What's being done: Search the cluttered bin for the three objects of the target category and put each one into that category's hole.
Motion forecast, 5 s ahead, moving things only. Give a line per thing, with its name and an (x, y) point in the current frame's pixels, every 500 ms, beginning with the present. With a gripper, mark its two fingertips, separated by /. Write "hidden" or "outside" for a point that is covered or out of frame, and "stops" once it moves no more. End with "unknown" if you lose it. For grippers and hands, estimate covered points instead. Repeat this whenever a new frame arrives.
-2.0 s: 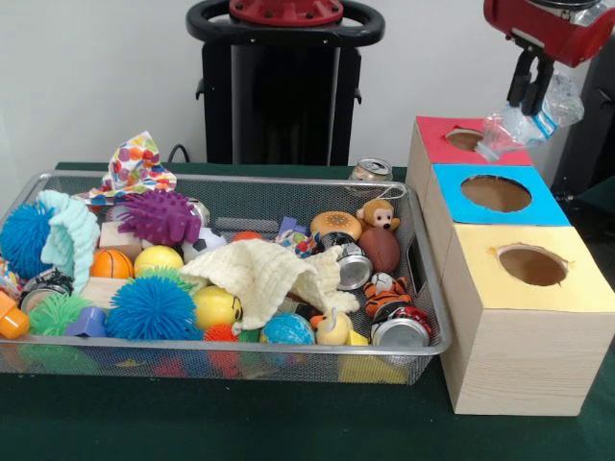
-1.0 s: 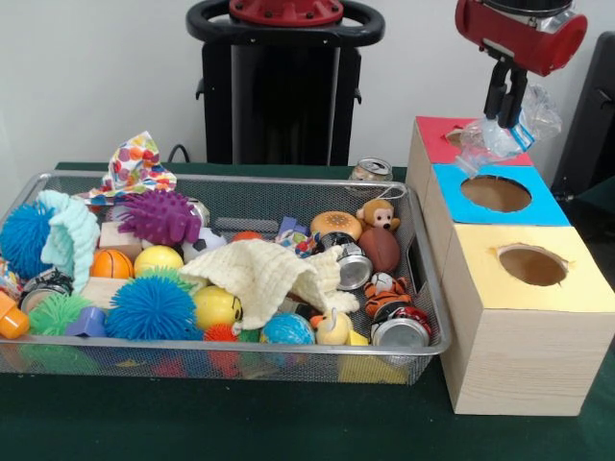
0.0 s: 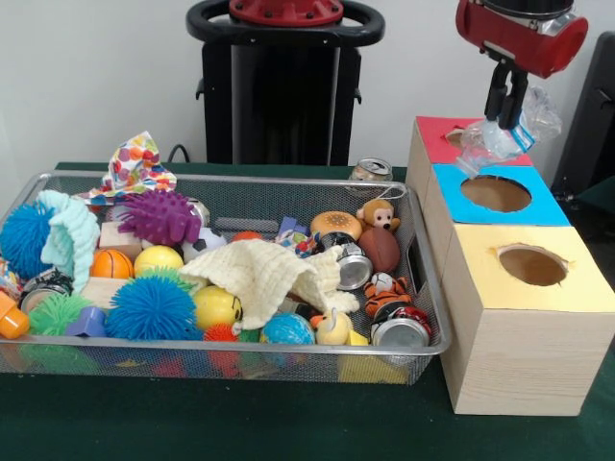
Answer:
crushed clear plastic bottle: (510, 132) (479, 132) (470, 129) (505, 151) (544, 177) (560, 191) (545, 185) (560, 169) (565, 165) (563, 165) (538, 170)
gripper: (489, 119)/(489, 119) (461, 117)/(461, 117) (453, 115)/(453, 115) (472, 129)/(472, 129) (525, 166)/(525, 166) (537, 179)/(537, 179) (524, 173)/(524, 173) (539, 159)/(539, 159) (547, 154)/(547, 154) (545, 154)/(545, 154) (519, 160)/(519, 160)

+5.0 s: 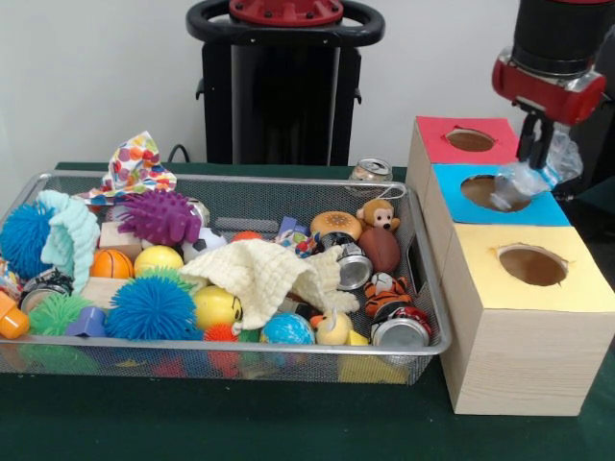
crushed clear plastic bottle: (538, 170) (511, 168) (507, 176) (509, 182) (508, 185) hidden hidden hidden hidden hidden hidden
gripper: (519, 160)/(519, 160) (486, 158)/(486, 158) (485, 162)/(479, 158) (496, 169)/(469, 153) (493, 170)/(466, 154) (488, 159)/(459, 142) (492, 113)/(460, 98) (490, 91)/(455, 76) (460, 107)/(427, 91) (378, 148)/(350, 129) (303, 173)/(280, 152)

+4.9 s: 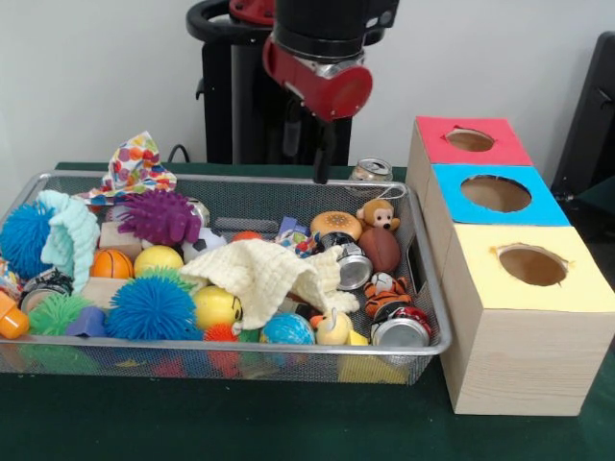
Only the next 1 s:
gripper: (332, 165)/(307, 145) (299, 177)/(275, 156) (322, 185)/(296, 165)

